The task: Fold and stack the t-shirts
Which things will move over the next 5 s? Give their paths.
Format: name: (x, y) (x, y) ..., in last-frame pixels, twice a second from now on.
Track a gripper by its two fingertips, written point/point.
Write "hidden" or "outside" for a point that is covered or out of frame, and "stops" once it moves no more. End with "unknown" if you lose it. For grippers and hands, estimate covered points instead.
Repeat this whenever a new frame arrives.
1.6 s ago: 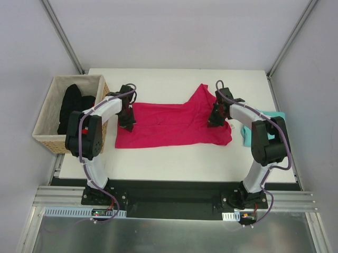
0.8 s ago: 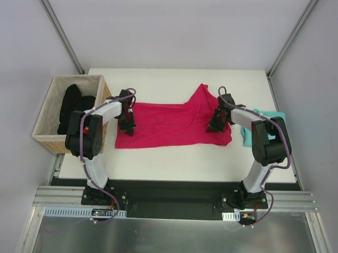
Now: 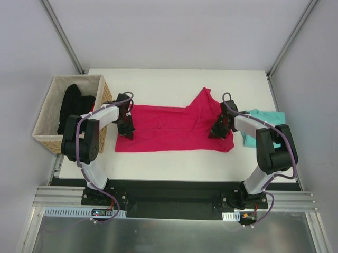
crimson t-shirt: (178, 126) (178, 130) (177, 134) stops
robot's left gripper: (132, 139)/(132, 138) (130, 143)/(131, 143) (130, 146)/(130, 146) (126, 148)/(127, 148) (125, 148)/(128, 147) (124, 146)/(128, 145) (124, 133)/(130, 131) (123, 118)/(128, 116) stops
robot's right gripper: (209, 137)/(209, 137) (207, 142)/(207, 142) (207, 146)/(207, 146) (211, 147)/(211, 147) (212, 146)/(217, 149) (215, 143)/(220, 146) (211, 123)/(221, 127) (209, 107)/(219, 109) (213, 93)/(218, 95) (210, 97)/(215, 99) (210, 97)/(214, 99)

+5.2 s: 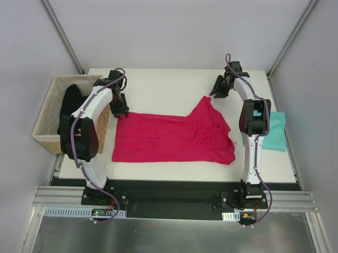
robot's right gripper: (210, 95)/(214, 97) (210, 97)/(212, 98) (211, 97)/(211, 97) (213, 99)/(213, 99) (216, 92)/(216, 92) (217, 87)/(217, 87) (215, 83)/(215, 83) (209, 84)/(209, 84) (210, 84)/(210, 84) (209, 89)/(209, 89) (206, 90)/(206, 90)

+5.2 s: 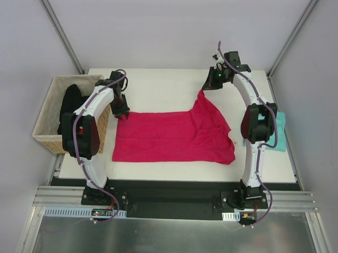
robot's right gripper: (203, 89)/(203, 89) (202, 89)/(202, 89) (200, 91)/(200, 91) (199, 95)/(203, 96) (199, 94)/(205, 95) (204, 96)/(207, 97) (212, 93)/(215, 94) (210, 96)/(214, 97) (209, 98)/(211, 99) (208, 99)/(209, 100) (209, 102)/(209, 102)

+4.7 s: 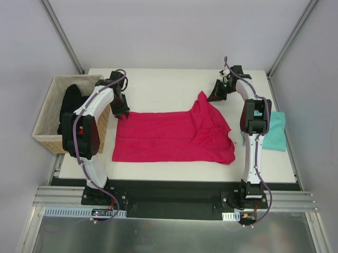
robot's left gripper: (123, 119)/(127, 118) (123, 119)/(127, 118) (123, 118)/(127, 117) (124, 117)/(127, 116) (123, 117)/(127, 116) (123, 115)/(127, 114) (123, 112)/(126, 111) (123, 117)/(126, 116) (123, 119)/(126, 118) (123, 118)/(126, 117) (123, 112)/(128, 111)
robot's right gripper: (208, 101)/(208, 101) (211, 101)/(211, 101) (216, 99)/(216, 99) (220, 98)/(220, 98) (222, 97)/(225, 99) (221, 92)/(227, 95) (216, 84)/(222, 87) (211, 92)/(216, 95) (211, 94)/(212, 95) (212, 95)/(212, 95) (216, 90)/(216, 90)

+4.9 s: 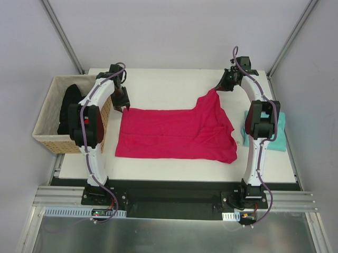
crimson t-shirt: (181, 131) (181, 131) (181, 131) (181, 131) (181, 131) (181, 132) (181, 132) (180, 133) (180, 135) (180, 136) (180, 138)
robot's left gripper: (123, 111)/(128, 110) (122, 113)/(127, 112) (123, 111)/(129, 110) (127, 110)/(127, 110) (127, 111)/(127, 110) (124, 106)/(125, 105) (122, 110)/(123, 110) (121, 111)/(121, 111) (119, 112)/(119, 111) (117, 114)/(117, 113) (117, 118)/(118, 118)
robot's right gripper: (216, 89)/(216, 89) (216, 90)/(216, 90) (216, 91)/(216, 91) (216, 91)/(216, 91) (215, 92)/(215, 92) (217, 92)/(217, 92) (216, 98)/(216, 98) (219, 99)/(219, 99) (222, 102)/(222, 102) (223, 105)/(223, 105) (224, 111)/(224, 111)

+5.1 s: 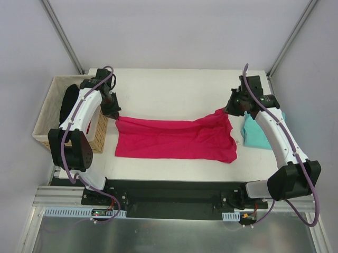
robot's left gripper: (117, 118)/(118, 118) (115, 123)/(116, 122) (113, 126)/(114, 126) stops
robot's right gripper: (224, 111)/(224, 111) (228, 112)/(228, 112) (230, 113)/(230, 113) (229, 117)/(229, 117) (228, 118)/(228, 118) (226, 126)/(226, 126) (226, 138)/(226, 138) (226, 146)/(226, 146) (221, 146)/(231, 152) (215, 141)/(224, 145) (210, 139)/(217, 141)

